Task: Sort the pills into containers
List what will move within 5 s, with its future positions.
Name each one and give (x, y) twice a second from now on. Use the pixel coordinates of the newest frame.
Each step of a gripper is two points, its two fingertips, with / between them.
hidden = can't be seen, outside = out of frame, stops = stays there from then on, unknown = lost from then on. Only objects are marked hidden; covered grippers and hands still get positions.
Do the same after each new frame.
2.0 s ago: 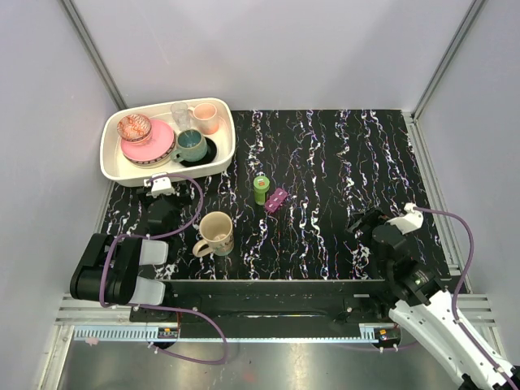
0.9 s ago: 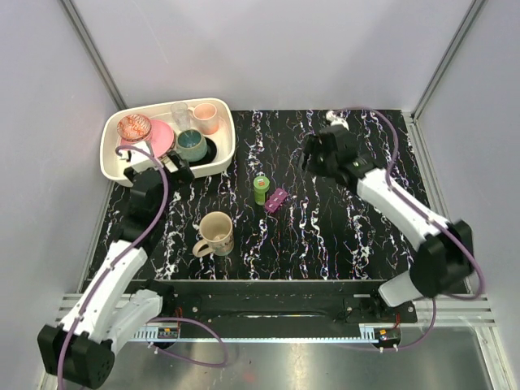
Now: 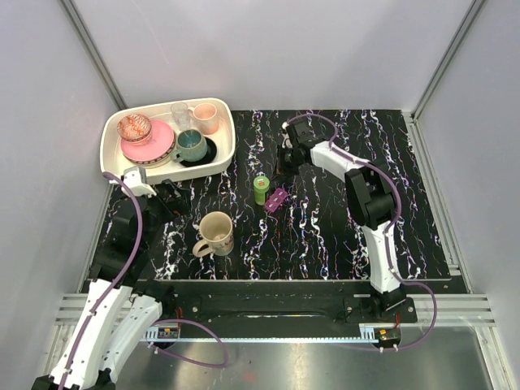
pink pill organizer: (276, 200) (276, 209) (275, 215) (273, 218) hidden hidden hidden hidden (270, 218) (272, 217) (275, 216)
robot's left gripper: (162, 199)/(188, 191) (164, 202)/(190, 195) (166, 205)/(192, 197) (167, 210)/(193, 203) (167, 211)/(193, 204) (167, 211)/(193, 204) (168, 211)/(193, 205) (190, 194)/(204, 192) (232, 187)/(245, 189) (262, 204)/(274, 207) (269, 201)/(274, 202)
robot's right gripper: (273, 179)/(273, 179) (282, 198)/(282, 198) (284, 233)/(284, 233) (273, 225)/(297, 223) (263, 223)/(288, 220) (265, 226)/(280, 222) (269, 226)/(280, 222) (273, 224)/(284, 218) (269, 233)/(278, 226) stops

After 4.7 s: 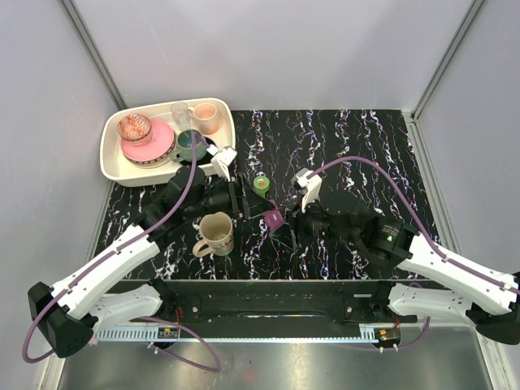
pink pill organizer: (273, 217) (277, 214) (278, 214) (279, 215) (279, 215) (279, 216) (279, 216) (273, 212) (267, 206) (260, 199) (259, 200)
robot's left gripper: (264, 203)/(275, 206) (270, 202)/(276, 203) (275, 209)/(281, 210) (276, 209)/(282, 210) (276, 210)/(284, 210) (277, 207)/(283, 208) (279, 207)/(282, 207) (278, 204)/(280, 204) (260, 193)/(260, 192) (253, 187)/(253, 187) (253, 188)/(254, 188)
robot's right gripper: (271, 233)/(281, 225) (274, 231)/(284, 223) (276, 230)/(285, 223) (277, 231)/(286, 223) (276, 233)/(285, 225) (276, 234)/(285, 225) (276, 232)/(286, 224) (269, 233)/(286, 216) (283, 212)/(295, 208) (267, 208)/(273, 206) (264, 210)/(266, 209)

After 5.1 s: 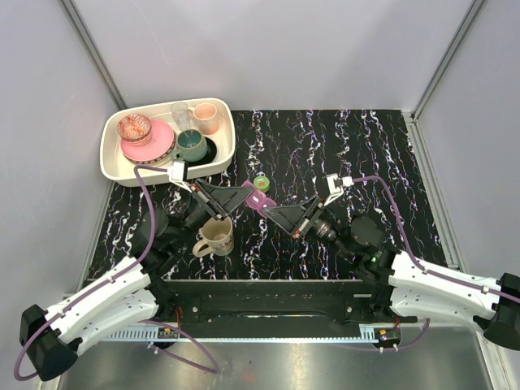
pink pill organizer: (259, 200) (259, 203) (259, 205) (259, 212) (259, 213) (258, 214) (257, 214) (258, 214) (261, 212) stops
robot's left gripper: (253, 188)/(253, 187) (252, 191)/(253, 191) (252, 194)/(255, 193) (253, 201)/(257, 200) (252, 203)/(256, 201) (253, 204)/(257, 202) (252, 205)/(256, 203) (253, 205)/(257, 203) (256, 203)/(260, 201) stops
robot's right gripper: (264, 209)/(265, 209) (271, 213)/(280, 206) (274, 222)/(288, 207) (266, 232)/(279, 215) (261, 230)/(273, 215) (259, 229)/(270, 215) (257, 230)/(270, 215) (261, 227)/(270, 217) (265, 226)/(273, 216) (266, 224)/(275, 215) (269, 218)/(287, 205)

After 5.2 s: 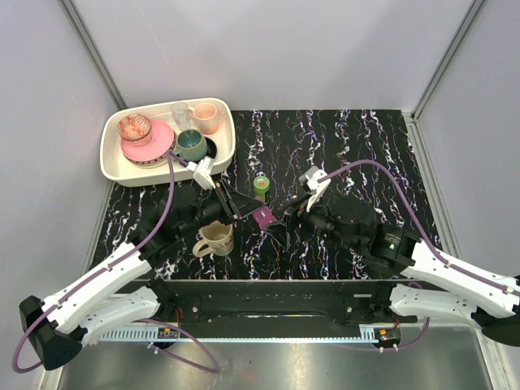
pink pill organizer: (263, 214) (262, 214) (263, 215) (263, 217) (273, 217) (290, 217) (307, 217) stops
robot's left gripper: (259, 205)/(262, 203) (259, 205)/(262, 203) (259, 205)/(262, 203) (258, 206)/(261, 205) (262, 205)/(265, 204) (307, 201)/(311, 201) (314, 205)/(318, 206) (311, 206)/(316, 207) (298, 208)/(310, 211) (299, 187)/(317, 193) (245, 176)/(270, 184)
robot's right gripper: (265, 226)/(283, 208) (259, 228)/(278, 210) (276, 213)/(299, 198) (281, 210)/(307, 199) (301, 199)/(329, 190) (340, 192)/(368, 187) (338, 199)/(366, 195) (335, 199)/(363, 195) (333, 200)/(361, 196) (339, 197)/(368, 194) (308, 190)/(341, 184)

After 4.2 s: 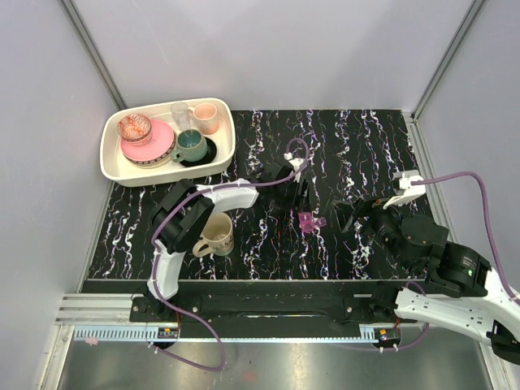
green pill bottle: hidden hidden hidden (261, 190) (263, 189) (266, 192) (269, 202) stops
robot's left gripper: (295, 206)/(310, 210) (288, 170)/(310, 179) (216, 197)/(243, 200) (181, 216)/(208, 213) (180, 220)/(207, 217) (186, 213)/(213, 216) (230, 197)/(249, 216) (256, 203)/(270, 226) (269, 212)/(277, 228) (272, 214)/(279, 228) (273, 217)/(280, 230)
robot's right gripper: (334, 201)/(362, 197) (339, 196)/(369, 193) (272, 182)/(302, 175) (251, 190)/(276, 183) (258, 186)/(272, 183) (259, 183)/(274, 179) (265, 195)/(276, 187) (264, 204)/(273, 196) (260, 202)/(266, 195) (260, 202)/(266, 195) (260, 201)/(270, 191)

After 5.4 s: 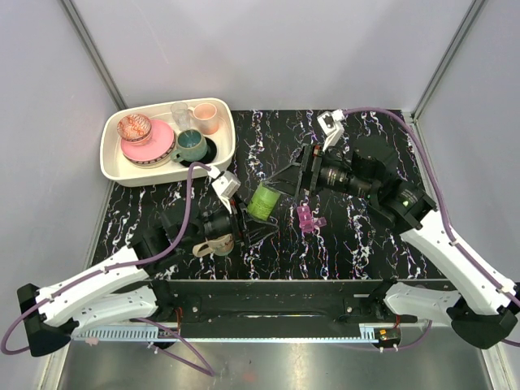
green pill bottle: (265, 200) (263, 193) (265, 192) (266, 192) (266, 192) (267, 202) (269, 213) (270, 217) (270, 217) (270, 217) (265, 218)
robot's left gripper: (270, 216)/(278, 226) (270, 209)/(279, 217) (271, 209)/(281, 216) (272, 207)/(282, 214) (273, 207)/(283, 214) (280, 218)/(286, 227) (287, 232)/(287, 245) (287, 234)/(287, 247) (285, 235)/(285, 248) (285, 235)/(285, 248) (281, 233)/(281, 248)
robot's right gripper: (265, 181)/(280, 178) (264, 169)/(279, 171) (262, 172)/(275, 174) (261, 174)/(271, 176) (260, 176)/(269, 178) (261, 189)/(267, 185) (267, 208)/(267, 195) (270, 211)/(272, 193) (275, 213)/(280, 194) (278, 213)/(286, 195) (283, 210)/(295, 194)

